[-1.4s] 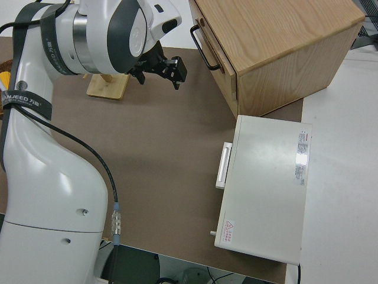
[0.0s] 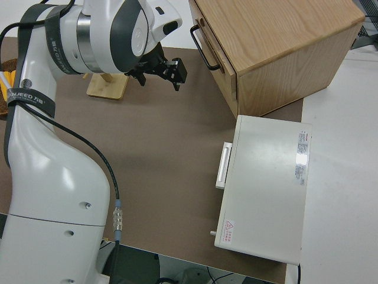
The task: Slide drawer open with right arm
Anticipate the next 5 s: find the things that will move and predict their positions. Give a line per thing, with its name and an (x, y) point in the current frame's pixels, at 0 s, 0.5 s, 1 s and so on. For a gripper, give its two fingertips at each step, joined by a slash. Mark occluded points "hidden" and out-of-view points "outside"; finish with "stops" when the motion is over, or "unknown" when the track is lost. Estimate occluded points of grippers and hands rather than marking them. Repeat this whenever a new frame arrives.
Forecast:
robot's right gripper: (178, 89)/(146, 84) (182, 92)/(151, 87) (179, 84)/(150, 88) (170, 68)/(148, 82) (168, 57)/(156, 78) (168, 48)/(168, 71) (174, 44)/(180, 64) (185, 31)/(190, 52) (195, 26)/(200, 47) (203, 34)/(204, 42) (204, 36)/(205, 40)

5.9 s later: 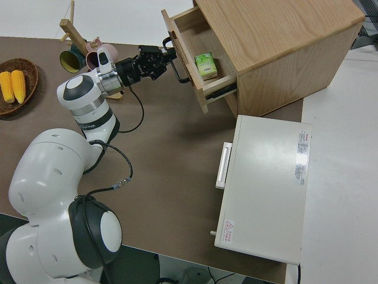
wooden drawer with black handle: (222, 47) (201, 57) (188, 63) (179, 67) stops
small green box: (206, 66) (184, 76) (170, 82) (161, 87) stops
robot's right gripper: (177, 49)/(178, 53) (151, 61)/(153, 65) (133, 70)/(135, 74) (127, 73)/(130, 77) (117, 69)/(127, 86) (108, 70)/(120, 88) (94, 82)/(101, 99) (93, 90)/(88, 102) (103, 92)/(84, 97) (143, 86)/(113, 86) (176, 85)/(142, 85)

